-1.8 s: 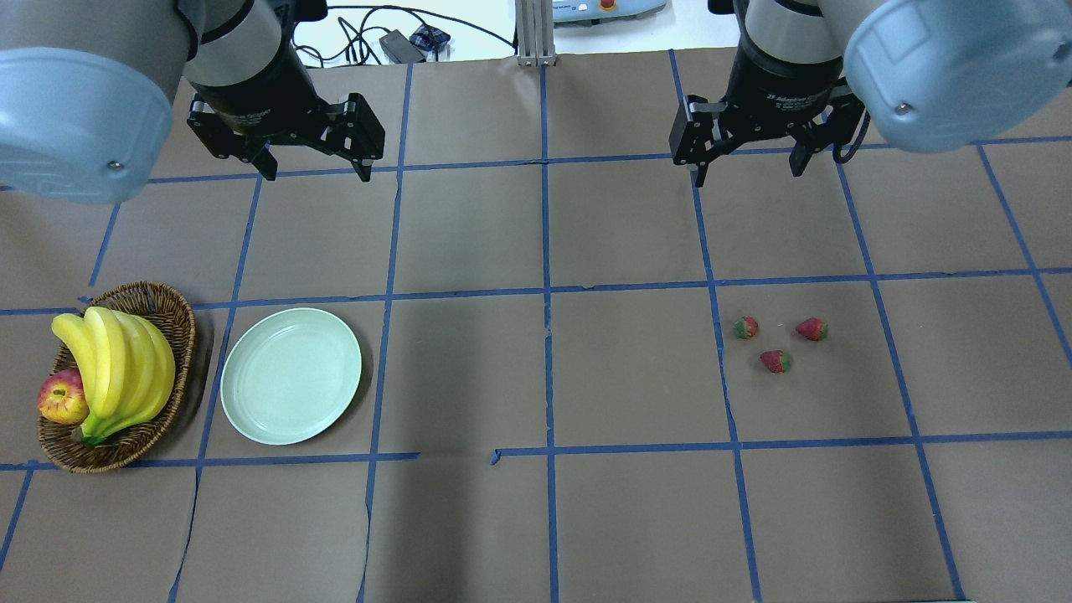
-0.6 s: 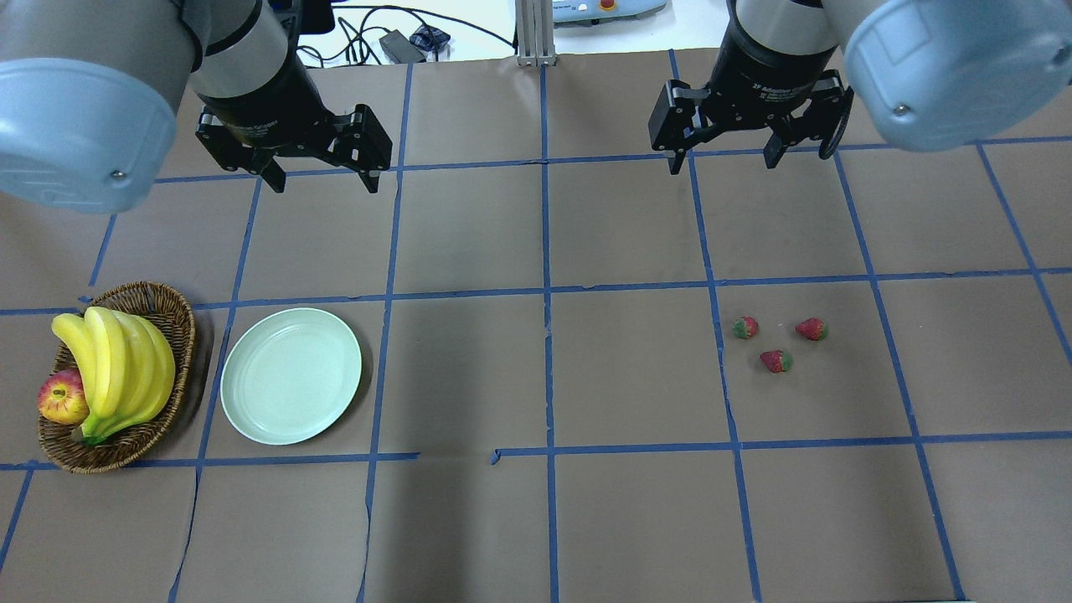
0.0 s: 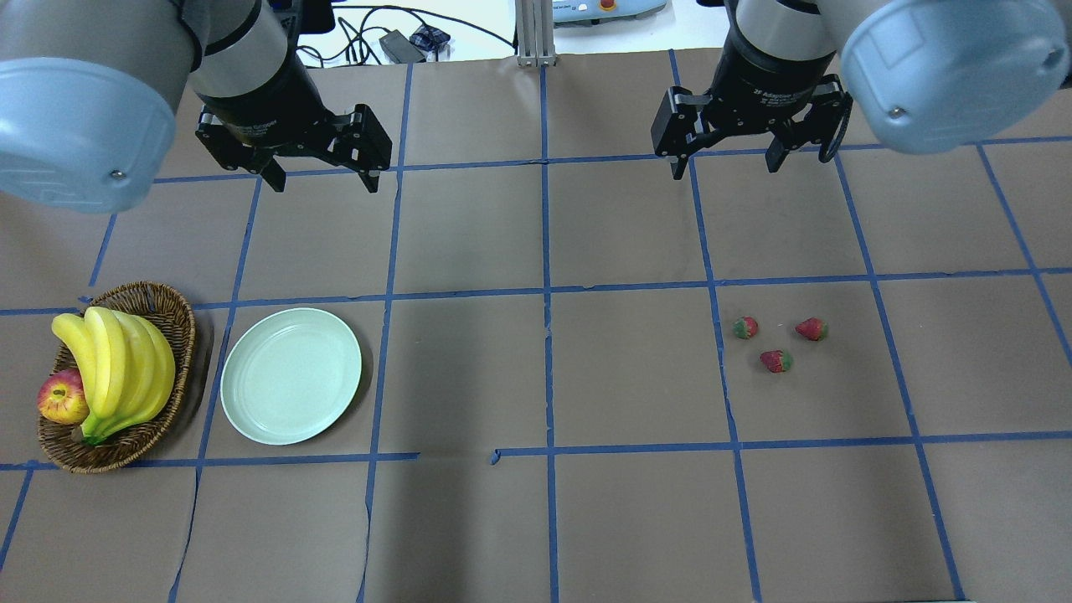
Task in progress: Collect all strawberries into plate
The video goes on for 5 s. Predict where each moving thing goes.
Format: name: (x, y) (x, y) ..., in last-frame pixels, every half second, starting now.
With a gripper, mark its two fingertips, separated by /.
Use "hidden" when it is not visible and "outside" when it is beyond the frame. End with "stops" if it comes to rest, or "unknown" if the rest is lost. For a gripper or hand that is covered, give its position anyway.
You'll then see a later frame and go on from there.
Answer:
red strawberry: (812, 330) (812, 330) (812, 330) (812, 330) (812, 330) (812, 330) (812, 330) (812, 327) (781, 297) (693, 287) (560, 315)
robot's right gripper: (668, 160)/(750, 151) (679, 162)/(760, 150) (763, 178)/(839, 163) (800, 263)/(861, 245) (782, 312)/(837, 295) (775, 314)/(827, 299) (781, 320)/(819, 310) (788, 320)/(810, 314) (765, 274)/(786, 269) (645, 279)/(668, 276) (536, 324)/(558, 323)

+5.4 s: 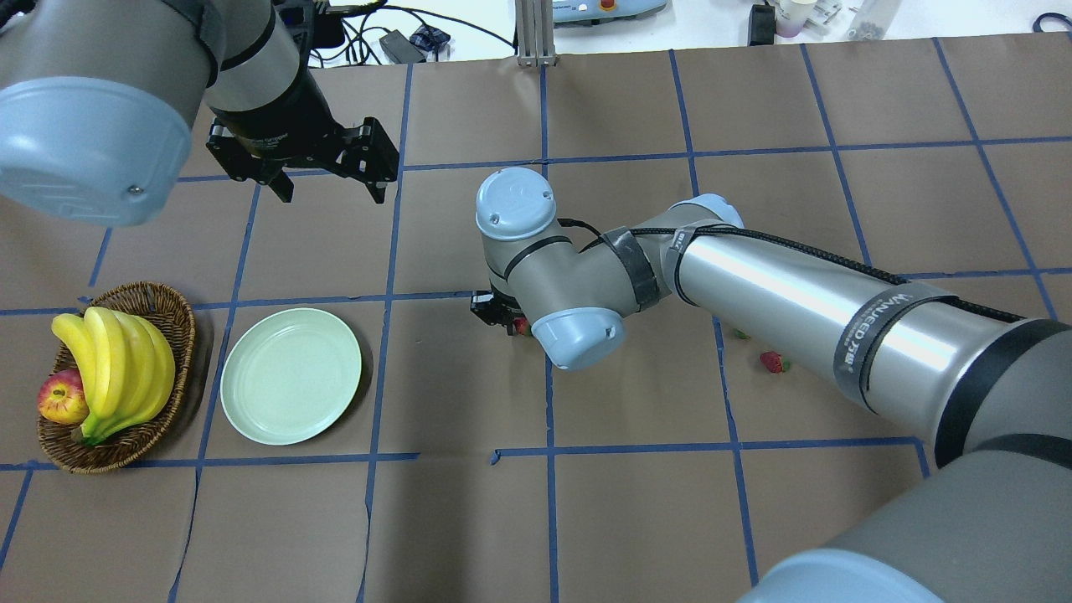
red strawberry: (745, 328) (745, 328) (745, 328) (745, 328) (745, 328) (745, 328) (743, 311) (670, 301) (547, 312) (498, 335) (486, 341)
robot's right gripper: (512, 329)/(535, 329) (512, 307)/(571, 304) (618, 287)/(675, 277) (690, 295)/(746, 282) (703, 323)/(757, 310) (716, 330)/(751, 321) (725, 319)/(746, 313) (661, 296)/(683, 291) (538, 320)/(561, 318) (485, 345)/(508, 344) (475, 355)/(497, 354)

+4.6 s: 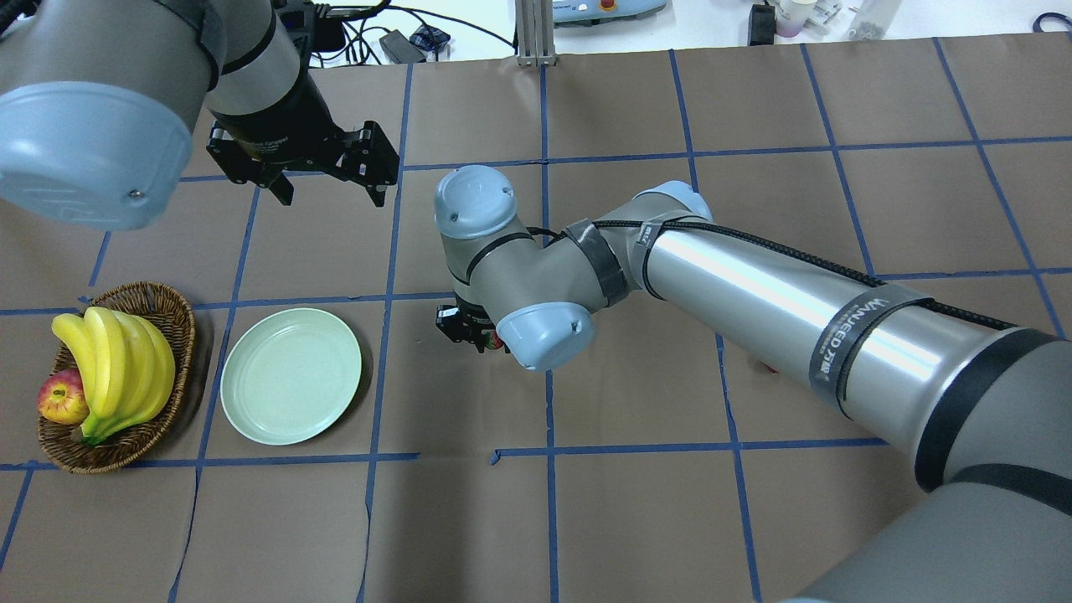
red strawberry: (777, 360) hidden hidden (777, 360) (777, 360) (777, 360) (777, 360) (777, 360) (775, 355) (719, 340) (637, 320)
robot's right gripper: (484, 348)/(506, 347) (473, 355)/(495, 354) (462, 349)/(498, 347) (493, 309)/(555, 303) (613, 310)/(674, 297) (707, 328)/(765, 310) (743, 338)/(799, 320) (743, 348)/(792, 333) (754, 347)/(774, 341) (723, 317)/(744, 314) (623, 311)/(644, 311)

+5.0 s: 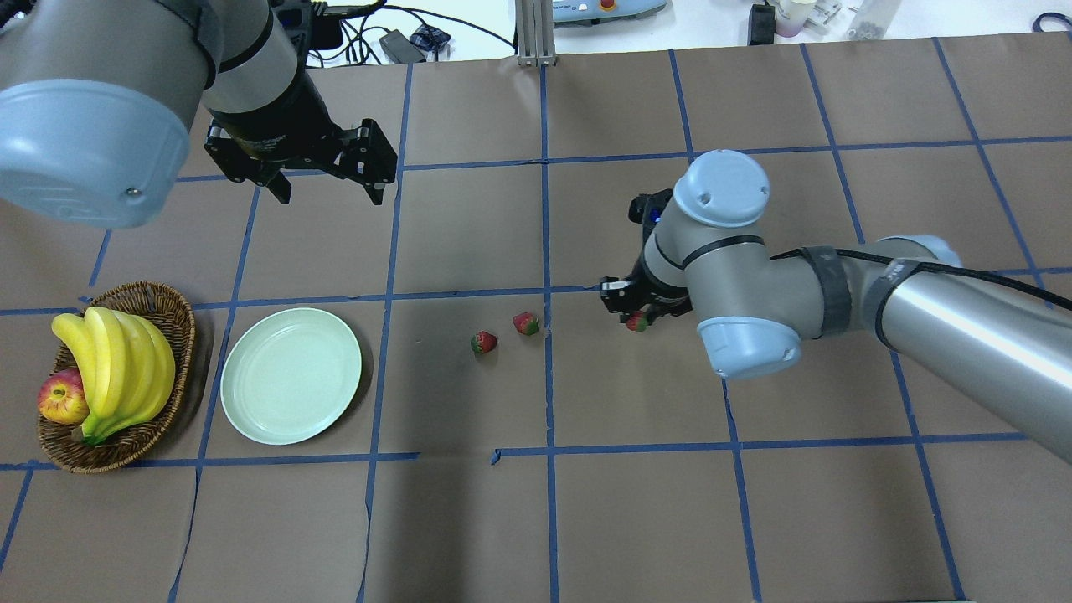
red strawberry: (637, 320) (559, 343) (481, 365) (448, 372) (443, 366) stops
robot's left gripper: (292, 200)/(375, 195) (292, 200)/(374, 196) (292, 200)/(375, 196) (293, 201)/(376, 196) (293, 201)/(375, 197) (292, 200)/(374, 196) (292, 205)/(374, 201) (296, 217)/(377, 213) (298, 219)/(379, 215) (315, 241)/(392, 238) (340, 259)/(411, 255)
robot's right gripper: (623, 311)/(644, 311) (513, 330)/(535, 333) (466, 364)/(488, 366) (441, 371)/(463, 374) (432, 366)/(456, 369) (437, 356)/(498, 360) (534, 298)/(600, 301) (609, 221)/(685, 219) (706, 151)/(792, 145) (716, 155)/(805, 152) (710, 206)/(797, 205)

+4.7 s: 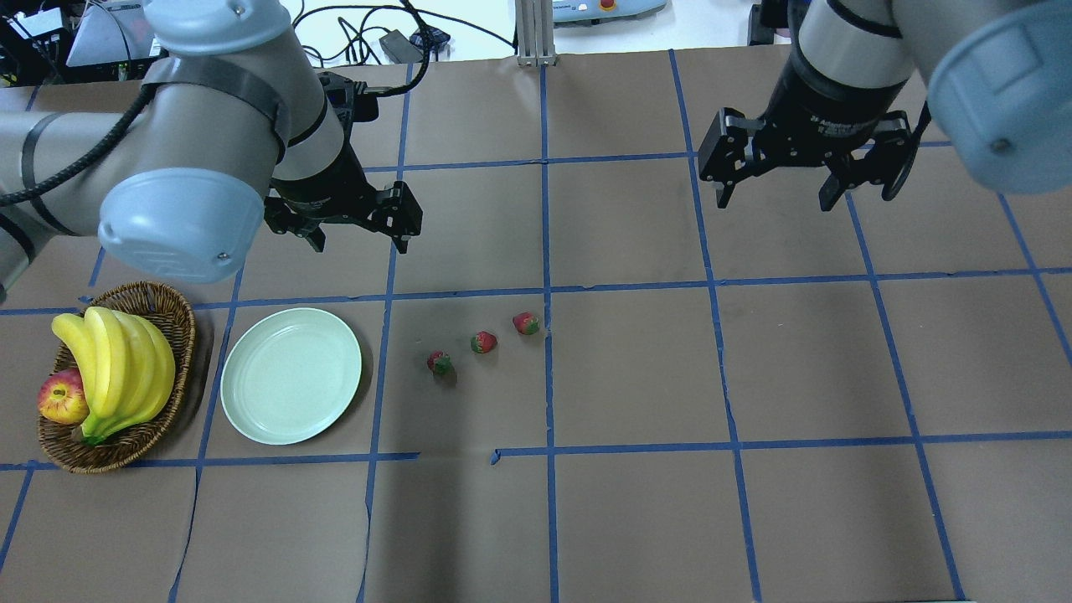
red strawberry: (439, 363) (439, 363) (439, 363) (439, 363) (438, 361) (434, 342) (342, 325) (288, 353) (253, 403) stops
robot's left gripper: (326, 249)/(400, 245) (358, 275)/(424, 270) (387, 329)/(443, 324) (402, 358)/(452, 352) (420, 368)/(456, 365) (419, 344)/(440, 344) (336, 336)/(358, 337) (286, 368)/(309, 370) (282, 355)/(342, 359) (380, 320)/(441, 318) (441, 325)/(496, 316)

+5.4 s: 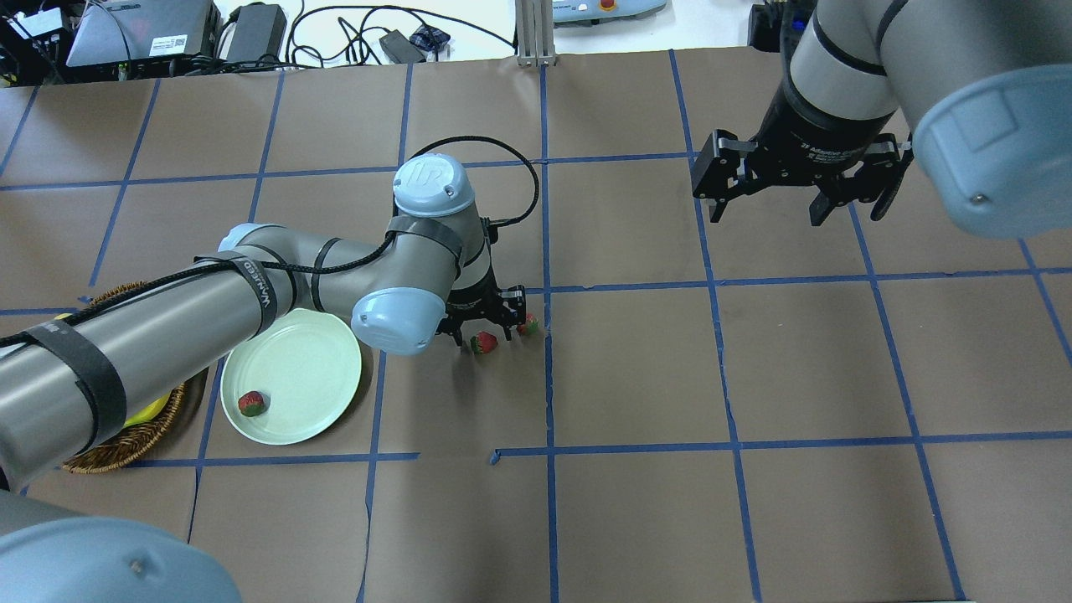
red strawberry: (526, 323) (526, 323) (526, 323) (526, 323) (526, 323) (526, 323) (526, 323) (526, 323) (523, 318) (520, 314) (480, 316)
red strawberry: (484, 343) (484, 343) (447, 333) (338, 350) (291, 370) (311, 379) stops
robot's left gripper: (458, 340)/(504, 332) (470, 342)/(492, 338) (425, 332)/(448, 330) (315, 350)/(339, 350) (286, 380)/(311, 380) (315, 330)/(377, 328) (419, 307)/(479, 297) (479, 311)/(534, 295) (494, 328)/(543, 313) (511, 323)/(531, 317) (471, 316)/(492, 314)

